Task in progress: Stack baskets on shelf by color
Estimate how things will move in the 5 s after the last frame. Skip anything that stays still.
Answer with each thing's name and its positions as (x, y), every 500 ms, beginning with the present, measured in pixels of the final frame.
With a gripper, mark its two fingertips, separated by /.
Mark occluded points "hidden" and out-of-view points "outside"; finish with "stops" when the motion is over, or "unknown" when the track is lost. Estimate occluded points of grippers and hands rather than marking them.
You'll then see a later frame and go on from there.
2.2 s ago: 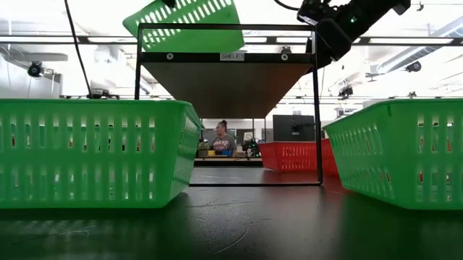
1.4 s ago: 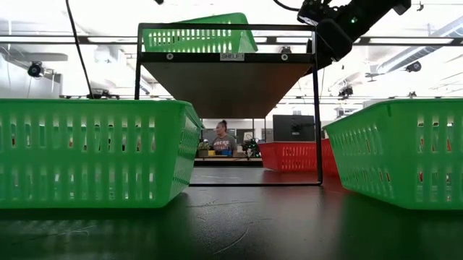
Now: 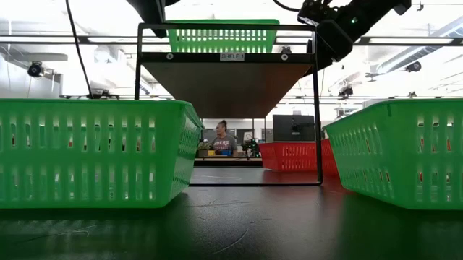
red plastic basket: (291, 157) (291, 157) (291, 157) (291, 157) (291, 157) (291, 157) (291, 157) (291, 157) (292, 157) (298, 134) (306, 106)
left gripper: (160, 38)/(166, 36) (148, 47)/(153, 45) (153, 58)/(158, 56) (165, 48)/(169, 45) (166, 43)/(169, 40) (157, 41)/(159, 37) (155, 39)/(157, 34) (156, 40)/(159, 36) stops
right gripper: (300, 77)/(297, 74) (300, 77)/(297, 74) (298, 87)/(295, 84) (310, 105)/(307, 102) (307, 111)/(304, 108) (303, 118)/(300, 115) (310, 130)/(307, 127) (314, 142)/(309, 137) (317, 157)/(312, 152) (316, 135)/(312, 131) (314, 104)/(311, 101)

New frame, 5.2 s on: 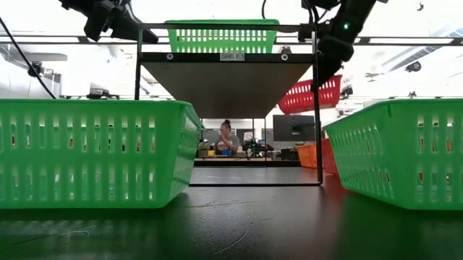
red plastic basket: (309, 95) (299, 76) (283, 63) (253, 62) hidden hidden hidden hidden hidden hidden hidden
left gripper: (156, 43)/(158, 38) (156, 43)/(158, 38) (156, 43)/(158, 39) (156, 45)/(158, 40) (150, 40)/(153, 36) (144, 35)/(147, 31) (145, 35)/(148, 31) (146, 34)/(148, 30) (146, 33)/(148, 30) (154, 44)/(157, 41) (161, 55)/(165, 52)
right gripper: (314, 92)/(311, 89) (301, 73)/(299, 70) (285, 58)/(282, 55) (257, 56)/(254, 53) (247, 60)/(244, 57) (236, 63)/(234, 60) (234, 64)/(231, 61) (237, 61)/(230, 58) (245, 53)/(236, 52) (258, 56)/(250, 54) (271, 58)/(265, 56)

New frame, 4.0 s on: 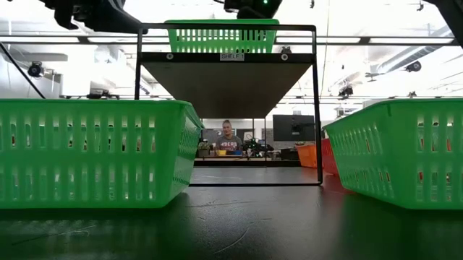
left gripper: (146, 33)/(148, 30) (154, 44)/(157, 41) (161, 55)/(165, 52) (167, 63)/(172, 60) stops
right gripper: (245, 53)/(236, 52) (258, 56)/(250, 54) (271, 58)/(265, 56) (286, 62)/(280, 60) (304, 76)/(299, 74) (320, 91)/(314, 88) (322, 110)/(317, 107) (324, 129)/(319, 126) (329, 143)/(323, 139) (332, 150)/(326, 146) (329, 147)/(326, 144)

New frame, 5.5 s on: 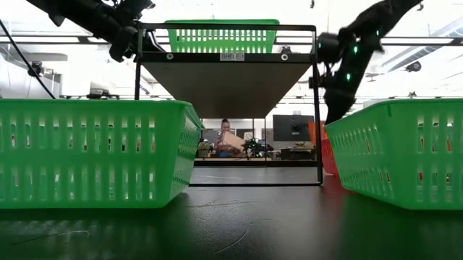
orange plastic basket: (334, 134) (335, 75) (294, 50) (256, 36) (234, 42) (231, 40) (231, 41) (231, 44) (231, 48) hidden hidden
right gripper: (327, 128)/(324, 125) (321, 71)/(318, 69) (281, 42)/(278, 40) (244, 28)/(241, 25) (224, 34)/(221, 32) (219, 32)/(216, 30) (217, 32)/(214, 30) (217, 33)/(213, 31) (218, 33)/(213, 31) (224, 35)/(218, 33) (242, 32)/(237, 29)

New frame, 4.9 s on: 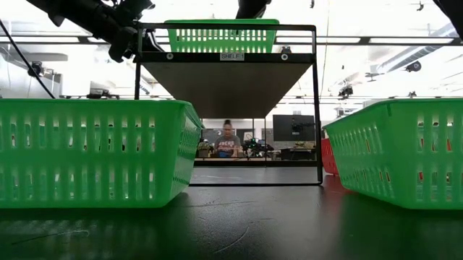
left gripper: (169, 61)/(173, 58) (169, 61)/(173, 58) (171, 61)/(175, 58) (172, 53)/(175, 49) outside outside outside outside (55, 67)/(70, 62) (41, 116)/(56, 109) (26, 165)/(42, 155)
right gripper: (239, 34)/(234, 31) (254, 26)/(250, 23) (268, 18)/(265, 15) (285, 20)/(283, 15) (296, 20)/(295, 15) (301, 16)/(300, 11) (301, 18)/(300, 13) (302, 19)/(300, 15) stops

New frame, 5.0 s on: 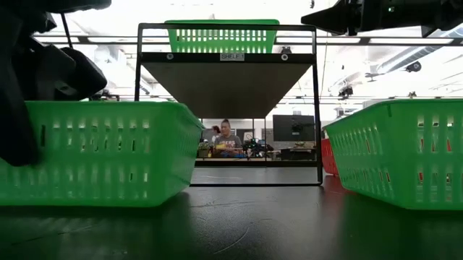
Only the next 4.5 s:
green plastic basket: (91, 154) (94, 61) (132, 29) (180, 12) (212, 4) (214, 13) (212, 18) (211, 20) (215, 29) (217, 35)
left gripper: (26, 165)/(42, 155) outside outside outside outside outside (212, 7)/(215, 4) (211, 12)/(214, 7) (213, 14)/(189, 12) (200, 8)/(164, 7)

